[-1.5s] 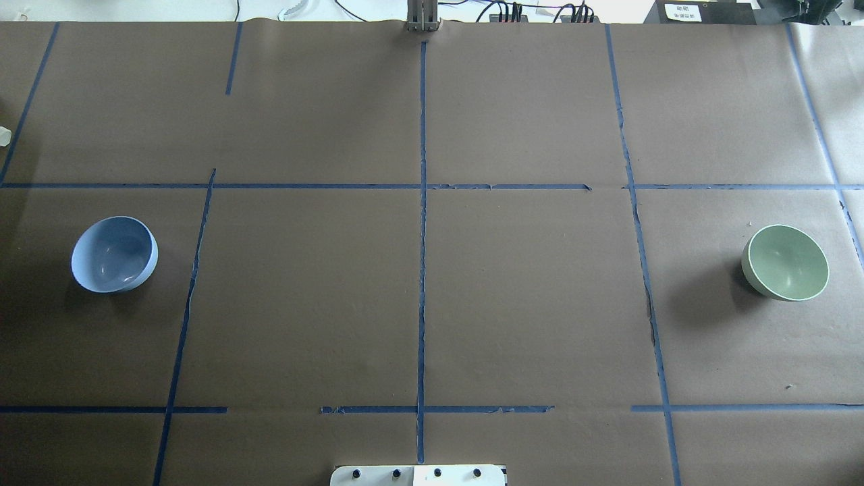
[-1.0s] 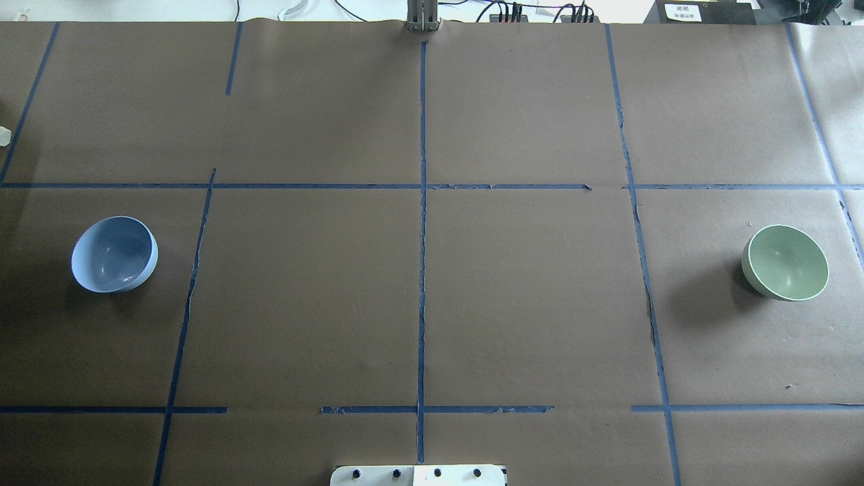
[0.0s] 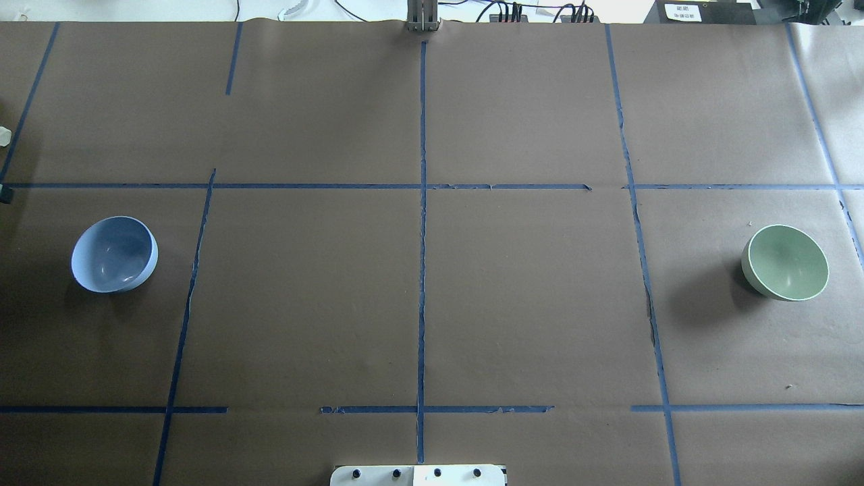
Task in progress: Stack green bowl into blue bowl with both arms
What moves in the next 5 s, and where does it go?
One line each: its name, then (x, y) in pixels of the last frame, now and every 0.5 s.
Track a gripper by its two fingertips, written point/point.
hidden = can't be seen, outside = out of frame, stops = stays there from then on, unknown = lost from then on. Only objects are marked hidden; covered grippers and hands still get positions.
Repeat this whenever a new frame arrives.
blue bowl: (115, 254) (118, 253) (121, 253) (168, 241) (309, 211) (410, 245) (429, 265) stops
robot's left gripper: outside/(17, 200) (51, 250)/(102, 248) (78, 259)/(97, 258) (120, 248)/(122, 248) (278, 227)/(280, 226) (382, 264)/(385, 263) (393, 278)/(396, 277) (337, 251)/(373, 245) (112, 170)/(162, 178) outside outside

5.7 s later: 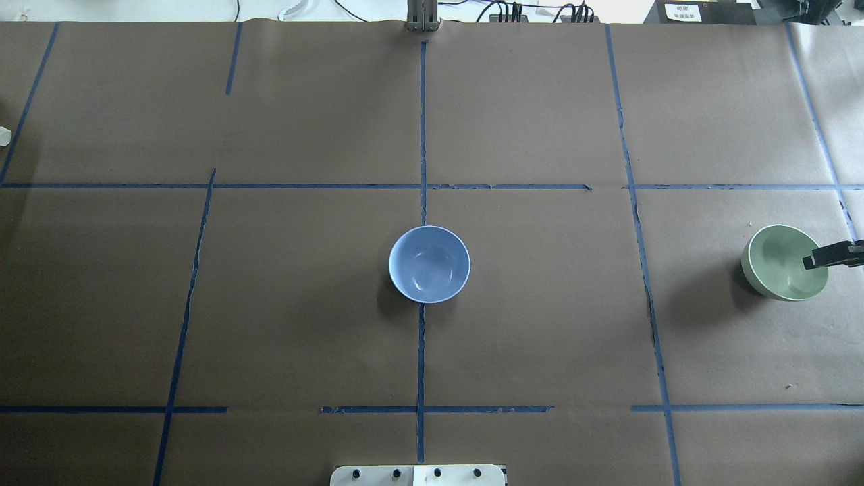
green bowl: (784, 263) (735, 238) (686, 214) (620, 213) (538, 236) (455, 259) (432, 264) stops
robot's right gripper: (805, 262)/(844, 260) (808, 265)/(818, 264) (752, 227)/(754, 227) (593, 205)/(595, 206) (479, 256)/(482, 257) (468, 278)/(470, 278) (457, 274)/(468, 279) (476, 223)/(505, 234) (624, 152)/(677, 157) (842, 161)/outside outside

